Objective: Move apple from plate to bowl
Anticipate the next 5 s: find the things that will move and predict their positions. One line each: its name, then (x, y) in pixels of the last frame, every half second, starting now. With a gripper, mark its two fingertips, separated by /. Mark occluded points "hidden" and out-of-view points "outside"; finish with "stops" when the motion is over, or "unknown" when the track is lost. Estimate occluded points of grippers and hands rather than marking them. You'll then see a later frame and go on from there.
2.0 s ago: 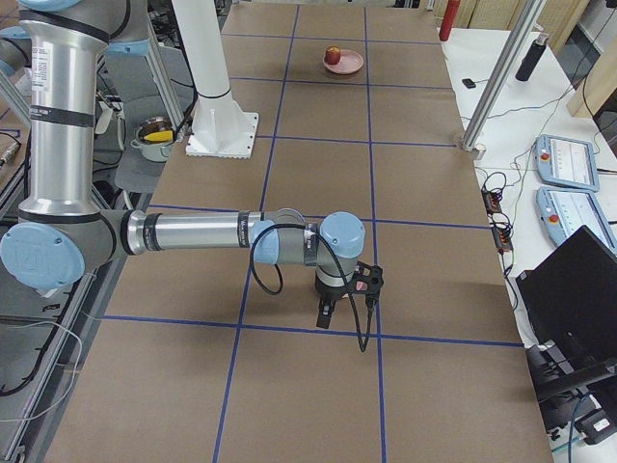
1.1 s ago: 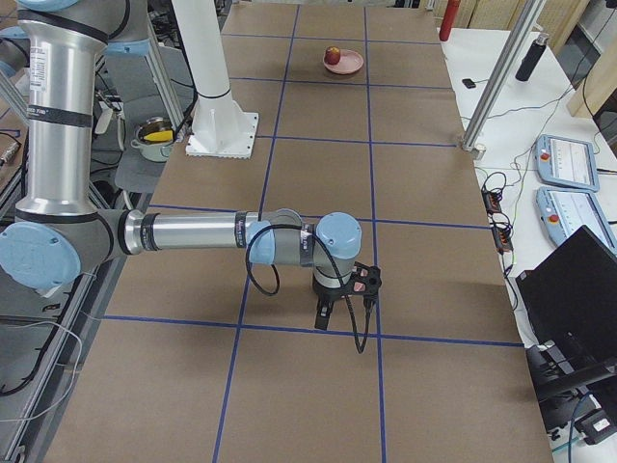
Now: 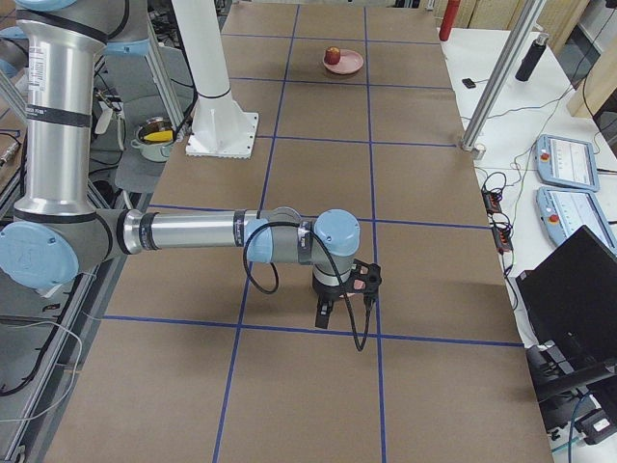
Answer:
robot's left gripper: outside/(350, 5) outside/(351, 4) outside/(352, 4) outside/(357, 6) (359, 7)/(360, 15) (359, 10)/(360, 18) (359, 9)/(361, 17) (359, 8)/(361, 16) (358, 12)/(359, 19) (344, 29)/(346, 38) (339, 39)/(341, 48)
robot's right gripper: (330, 289)/(323, 322) (332, 287)/(326, 319) (336, 277)/(331, 310) (342, 269)/(339, 301) (354, 267)/(357, 297) (348, 267)/(353, 295) (347, 278)/(352, 305) (349, 287)/(351, 297) (356, 272)/(357, 273) (377, 235)/(377, 236) (390, 208)/(390, 209)

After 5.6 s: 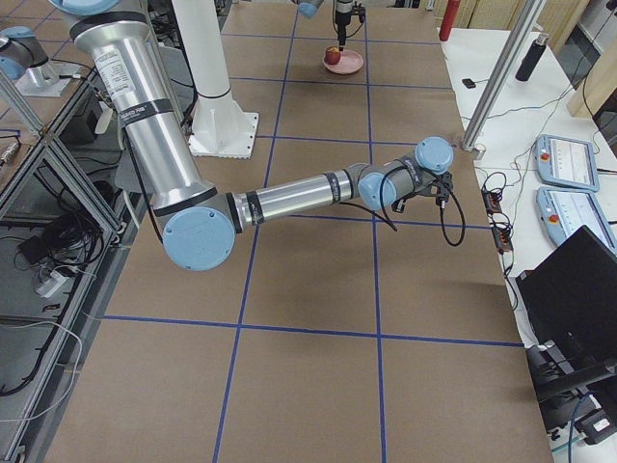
red apple: (333, 55) (333, 55) (333, 55) (336, 53) (340, 52) (347, 51) (355, 54) (357, 60) (359, 65) hidden hidden
pink bowl: hidden hidden hidden hidden (396, 152) (388, 141) (375, 130) (367, 133) (358, 135) stops
robot's left gripper: (340, 44)/(341, 54) (340, 50)/(340, 60) (336, 54)/(336, 64) (334, 56)/(333, 65) (336, 54)/(336, 62) (349, 53)/(350, 62) (358, 54)/(360, 63) (362, 59)/(365, 69) (360, 64)/(363, 74) (360, 85)/(365, 94) (362, 107)/(368, 117)
robot's right gripper: (393, 198)/(393, 199) (392, 196)/(392, 197) (392, 196)/(392, 198) (391, 196)/(391, 197) (389, 180)/(389, 181) (382, 151)/(382, 152) (369, 139)/(369, 140) (359, 141)/(359, 142) (356, 139)/(355, 144) (374, 124)/(371, 143) (389, 146)/(385, 166)

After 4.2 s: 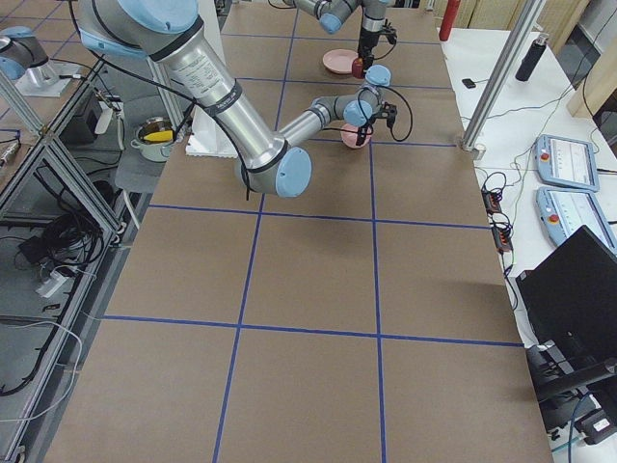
red apple: (360, 68) hidden hidden hidden hidden hidden (356, 133) stops
robot's left gripper: (360, 70)/(363, 79) (360, 94)/(365, 103) (360, 114)/(366, 124) (353, 126)/(358, 135) (354, 128)/(361, 138) (356, 126)/(364, 138) (358, 113)/(365, 124) (360, 71)/(364, 81) (368, 26)/(369, 37) outside/(364, 4) outside
robot's right gripper: (360, 133)/(358, 144) (382, 128)/(378, 148) (392, 155)/(388, 174) (394, 163)/(391, 182) (395, 162)/(391, 182) (396, 160)/(393, 180) (403, 177)/(402, 199) (405, 212)/(407, 235) (389, 260)/(395, 289) (371, 285)/(374, 317) (359, 282)/(362, 314)

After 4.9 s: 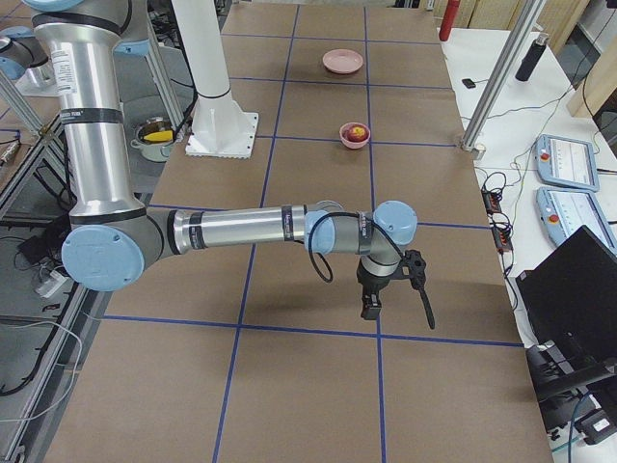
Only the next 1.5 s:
robot's right gripper: (361, 283)/(365, 315) (355, 287)/(357, 319) stops

